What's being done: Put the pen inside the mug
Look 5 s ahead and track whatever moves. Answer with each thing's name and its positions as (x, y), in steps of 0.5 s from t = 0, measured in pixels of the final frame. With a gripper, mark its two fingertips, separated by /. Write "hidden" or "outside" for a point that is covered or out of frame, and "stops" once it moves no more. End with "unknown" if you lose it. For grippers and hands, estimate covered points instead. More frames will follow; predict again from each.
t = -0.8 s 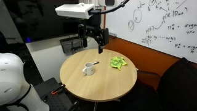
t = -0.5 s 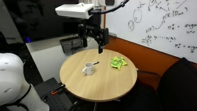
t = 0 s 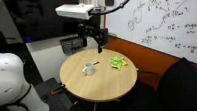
gripper: (100, 52)/(86, 47) (92, 47)/(85, 42) (93, 51)/(88, 47) (93, 52)/(87, 49) (92, 52)/(87, 49) (92, 55)/(88, 52) (96, 59)/(92, 56) (97, 63)/(93, 59) (96, 64)/(93, 61) (96, 63)/(95, 62) (96, 63)/(95, 62)

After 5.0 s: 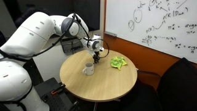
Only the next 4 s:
white marker pen with black cap: (95, 63) (96, 60) (98, 56) (99, 56) (96, 55) (92, 57) (92, 59) (91, 62) (91, 64)
gripper: (96, 63)/(95, 62) (98, 60)/(97, 59) (100, 55)/(100, 54) (101, 54)/(101, 54) (96, 53)/(98, 52) (92, 54)/(93, 54) (94, 56)/(96, 56) (92, 57)/(93, 57) (90, 61)/(93, 61)

